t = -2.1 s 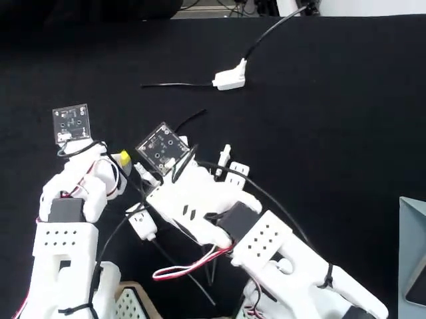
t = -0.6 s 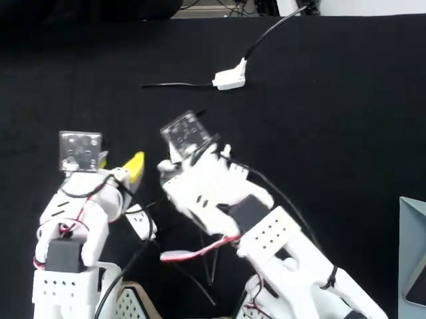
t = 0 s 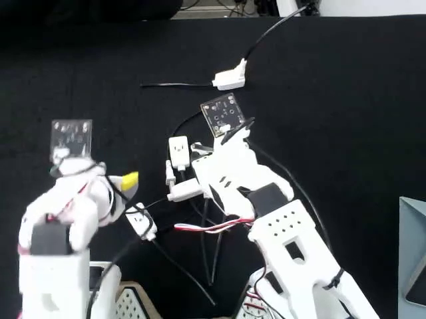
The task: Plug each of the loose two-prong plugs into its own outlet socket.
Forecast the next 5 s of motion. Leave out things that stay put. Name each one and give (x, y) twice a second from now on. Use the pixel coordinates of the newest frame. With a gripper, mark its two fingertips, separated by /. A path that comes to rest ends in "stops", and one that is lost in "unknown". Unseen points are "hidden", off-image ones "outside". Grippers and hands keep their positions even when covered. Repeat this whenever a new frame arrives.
white outlet socket with black cord: (186, 189) (186, 189) (187, 189) (183, 189) (158, 186) (125, 175) (119, 166) (120, 164) (119, 165) (133, 177) (133, 177)
white two-prong plug with black cord: (200, 148) (205, 147) (223, 141) (232, 139) (232, 139) (232, 139) (232, 139) (232, 139) (232, 139) (232, 139) (189, 146)
white two-prong plug with black cord: (170, 173) (170, 173) (170, 173) hidden hidden (165, 166) stops
left gripper: (138, 173)/(100, 173) (148, 191)/(117, 186) (178, 194)/(154, 181) (187, 199)/(171, 182) (167, 191)/(155, 177) (136, 177)/(122, 166) (127, 168)/(113, 159) (126, 159)/(109, 154) (115, 146)/(98, 146) (136, 158)/(114, 155) (117, 173)/(100, 173)
right gripper: (194, 155)/(204, 146) (198, 153)/(209, 145) (216, 147)/(228, 140) (224, 144)/(237, 138) (224, 144)/(237, 138) (224, 144)/(237, 138) (224, 144)/(237, 138) (224, 144)/(237, 138) (224, 144)/(237, 138) (224, 144)/(237, 138) (184, 154)/(194, 146)

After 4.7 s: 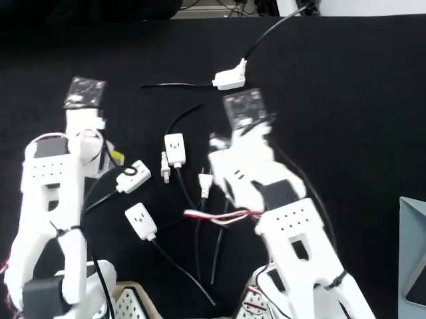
white outlet socket with black cord: (133, 177) (133, 177) (133, 177) (133, 177) (133, 177) (134, 178) (137, 181) (141, 186) (143, 189) (142, 187) (146, 179)
white two-prong plug with black cord: (219, 143) (170, 148) hidden hidden hidden hidden hidden hidden hidden hidden hidden
left gripper: (124, 158)/(106, 157) (113, 182)/(97, 184) (71, 205)/(58, 209) stops
right gripper: (211, 149)/(223, 142) (166, 158)/(175, 150) (146, 166)/(155, 158) (143, 168)/(152, 159) (140, 170)/(148, 161) (140, 172)/(148, 163) (141, 174)/(150, 165) (144, 178)/(153, 169) (147, 182)/(156, 173) (148, 182)/(156, 173) (151, 175)/(160, 167)

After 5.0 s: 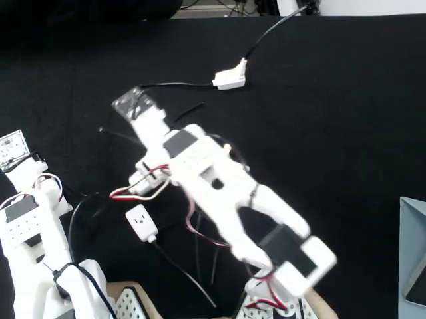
white outlet socket with black cord: (146, 179) (183, 151) (221, 122) (259, 94) stops
right gripper: (151, 175)/(160, 167) (189, 145)/(199, 140) (227, 115)/(237, 112) (264, 86)/(276, 85) (237, 104)/(256, 100) (180, 144)/(197, 136) (162, 161)/(178, 153) (158, 170)/(173, 162) (158, 171)/(170, 164) (158, 173)/(168, 166) (162, 182)/(173, 174)

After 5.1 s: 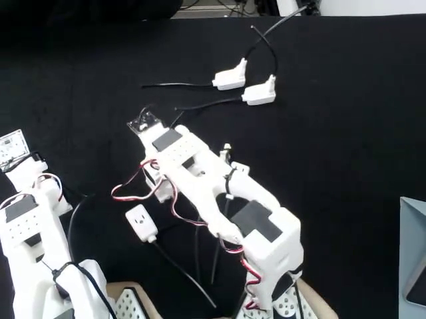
white two-prong plug with black cord: hidden hidden hidden hidden hidden (167, 158) (167, 163) (159, 173) (160, 181) (161, 182) (160, 185)
left gripper: (68, 205)/(55, 209) (68, 205)/(55, 209) (68, 205)/(55, 209) (68, 205)/(55, 209) (68, 205)/(55, 209) (71, 187)/(58, 190) (94, 144)/(86, 146) (113, 138)/(108, 138) (132, 144)/(127, 142) (138, 154)/(135, 152) (133, 153)/(129, 152)
right gripper: (163, 184)/(174, 175) (158, 181)/(170, 172) (160, 181)/(170, 173) (161, 181)/(171, 173) (162, 178)/(171, 171) (164, 168)/(174, 161) (164, 173)/(174, 165) (157, 182)/(167, 173) (158, 189)/(167, 181) (159, 190)/(168, 181) (158, 194)/(168, 185)

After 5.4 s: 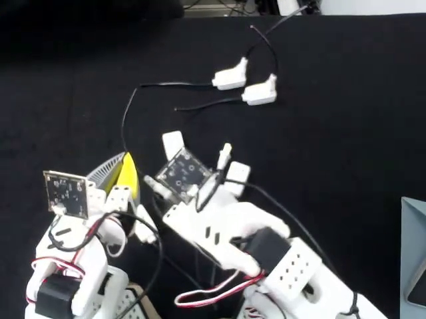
white two-prong plug with black cord: (158, 187) (170, 167) (161, 186) (155, 202) (157, 205) (169, 194) (196, 169) (218, 154) (219, 154) (216, 157) (214, 159)
white outlet socket with black cord: (174, 148) (174, 148) (174, 148) (174, 148) (174, 148) (174, 148) (174, 148) (174, 148) (174, 149) (170, 148) (147, 125)
white two-prong plug with black cord: hidden hidden hidden (206, 183) (206, 183) (206, 183) hidden (205, 184) (205, 184) (198, 185) (196, 186)
left gripper: (128, 153)/(124, 152) (114, 150)/(110, 149) (127, 151)/(123, 150) (139, 153)/(135, 152) (147, 159)/(143, 158) (144, 159)/(140, 157) (130, 152)/(123, 151) (154, 145)/(135, 142) (182, 142)/(157, 139) (181, 142)/(162, 139) (161, 115)/(142, 115)
right gripper: (157, 197)/(167, 187) (167, 177)/(179, 169) (157, 195)/(168, 186) (150, 211)/(160, 200) (152, 213)/(161, 201) (163, 201)/(174, 190) (188, 172)/(201, 164) (209, 155)/(224, 149) (210, 155)/(224, 149) (206, 158)/(221, 153) (204, 160)/(219, 154)

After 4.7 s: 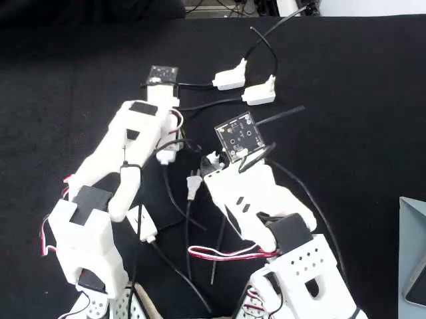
white outlet socket with black cord: (168, 147) (135, 117) (123, 131) (118, 135) (117, 131) (114, 120) (111, 117) (111, 118) (114, 122) (131, 135) (147, 149)
left gripper: (178, 142)/(160, 138) (152, 105)/(133, 106) (140, 115)/(122, 116) (135, 125)/(115, 123) (134, 130)/(112, 126) (129, 120)/(109, 116) (124, 112)/(104, 110) (124, 116)/(104, 113) (126, 116)/(109, 114) (142, 131)/(125, 128) (159, 146)/(141, 141)

